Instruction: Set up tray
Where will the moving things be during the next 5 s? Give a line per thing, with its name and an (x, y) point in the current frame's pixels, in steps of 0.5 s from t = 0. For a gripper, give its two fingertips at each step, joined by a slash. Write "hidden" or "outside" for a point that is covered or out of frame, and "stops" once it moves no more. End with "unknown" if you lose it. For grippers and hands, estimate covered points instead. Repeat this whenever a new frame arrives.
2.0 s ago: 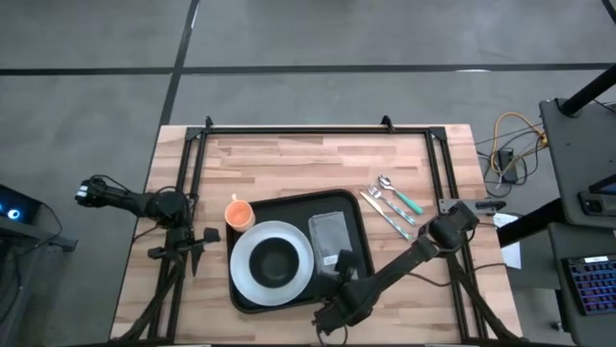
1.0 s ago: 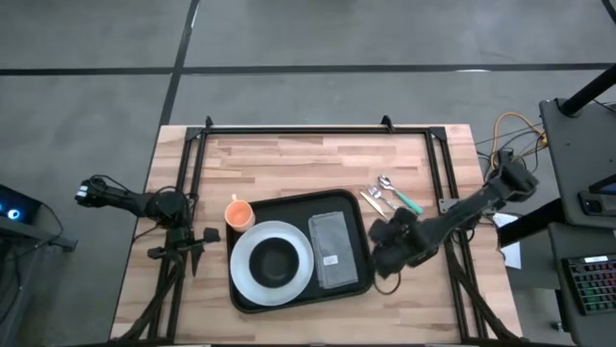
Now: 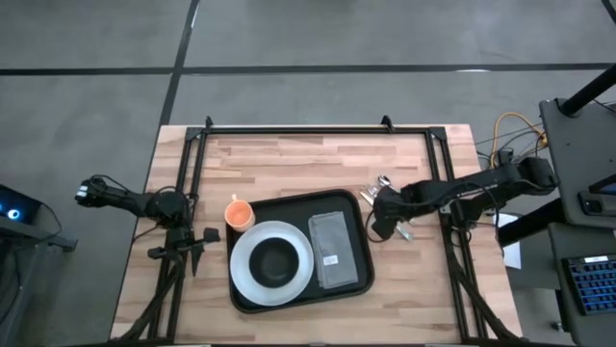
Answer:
knife with patterned teal handle: (386, 216) (386, 216) (386, 216) (386, 216) (386, 216) (384, 217) (384, 217) (373, 224) (359, 232) (345, 240) (331, 249)
robot's right gripper: (383, 220)/(391, 211) (383, 214)/(391, 206) (385, 218)/(393, 210) (384, 223)/(392, 215) (382, 229)/(390, 220) (384, 225)/(386, 222) (385, 224)/(385, 223) (384, 223)/(384, 223) (376, 228)/(376, 227) (350, 245)/(351, 245) (330, 253)/(330, 253)

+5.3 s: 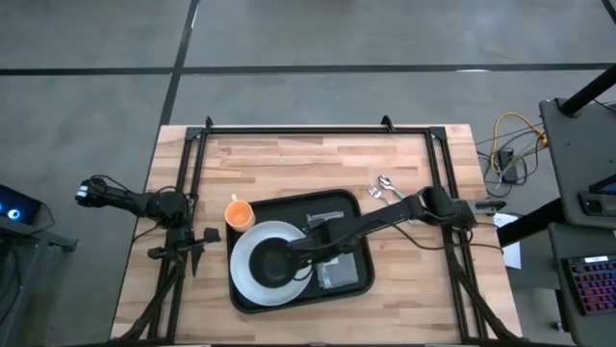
robot's right gripper: (319, 255)/(320, 255) (326, 260)/(326, 259) (327, 259)/(327, 259) (324, 257)/(325, 257) (319, 260)/(327, 258) (317, 259)/(328, 255) (316, 254)/(326, 249) (337, 224)/(346, 218) (367, 205)/(376, 198) (382, 204)/(389, 197) (391, 203)/(397, 195)

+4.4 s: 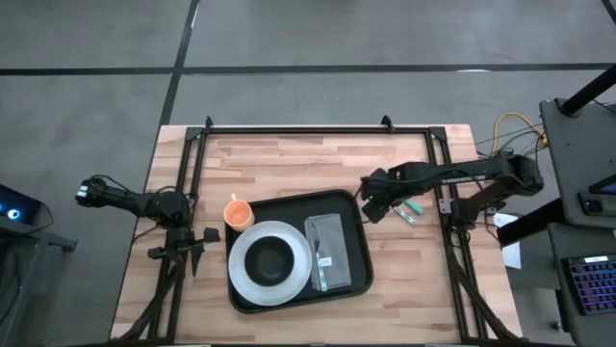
fork with patterned teal handle: (392, 205) (392, 205) (392, 205) (391, 205) (390, 205) (390, 204) (390, 205) (389, 205) (382, 203) (376, 207) (371, 210)
robot's right gripper: (380, 204)/(388, 197) (393, 203)/(399, 196) (390, 203)/(395, 196) (391, 206)/(396, 200) (388, 210)/(392, 206) (386, 206)/(386, 206) (386, 206)/(386, 206) (386, 205)/(386, 205) (379, 202)/(379, 201) (378, 205)/(379, 205) (371, 208)/(371, 208)

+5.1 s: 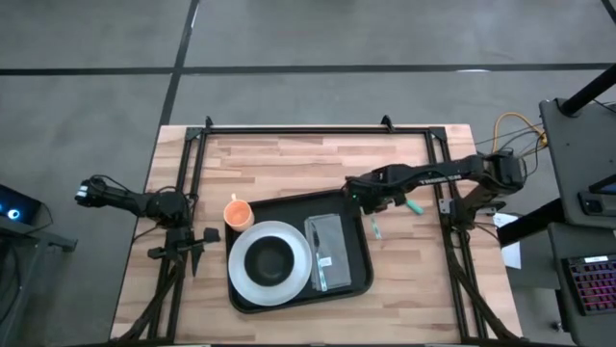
fork with patterned teal handle: (370, 211) (353, 225) (341, 236) (334, 244) (327, 252) (327, 256) stops
robot's right gripper: (368, 210)/(369, 210) (350, 222)/(350, 222) (340, 235)/(341, 235) (334, 245)/(334, 245) (325, 247)/(325, 247) (322, 253)/(323, 253) (326, 252)/(326, 252) (325, 252)/(326, 252) (323, 250)/(328, 249) (323, 245)/(328, 243) (353, 220)/(359, 217)

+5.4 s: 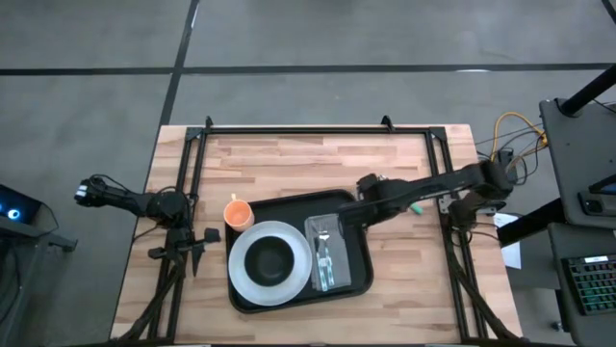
spoon with green handle: (399, 194) (399, 194) (399, 194) (399, 194) (399, 194) (399, 194) (398, 196) (396, 196) (389, 201) (379, 218) (362, 239)
robot's right gripper: (370, 204)/(377, 201) (386, 200)/(393, 197) (395, 193)/(404, 187) (396, 193)/(405, 186) (398, 197)/(406, 190) (397, 201)/(404, 196) (399, 202)/(400, 201) (397, 200)/(398, 200) (388, 204)/(390, 203) (380, 220)/(382, 219) (362, 245)/(364, 245)

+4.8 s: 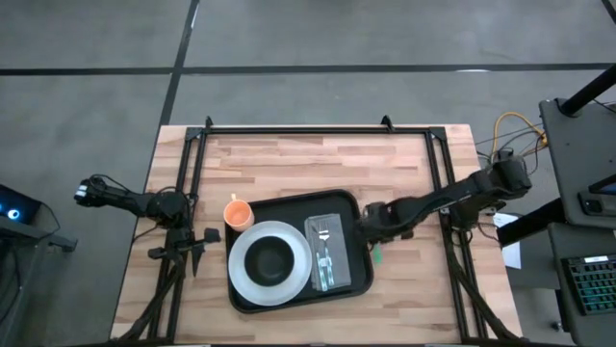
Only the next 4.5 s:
spoon with green handle: (372, 235) (346, 246) (336, 249) stops
robot's right gripper: (373, 238)/(374, 237) (345, 247)/(347, 247) (334, 251)/(336, 251) (331, 252)/(338, 251) (326, 253)/(336, 251) (310, 252)/(319, 247) (293, 246)/(295, 235) (291, 246)/(291, 235) (299, 246)/(298, 236) (313, 232)/(312, 222)

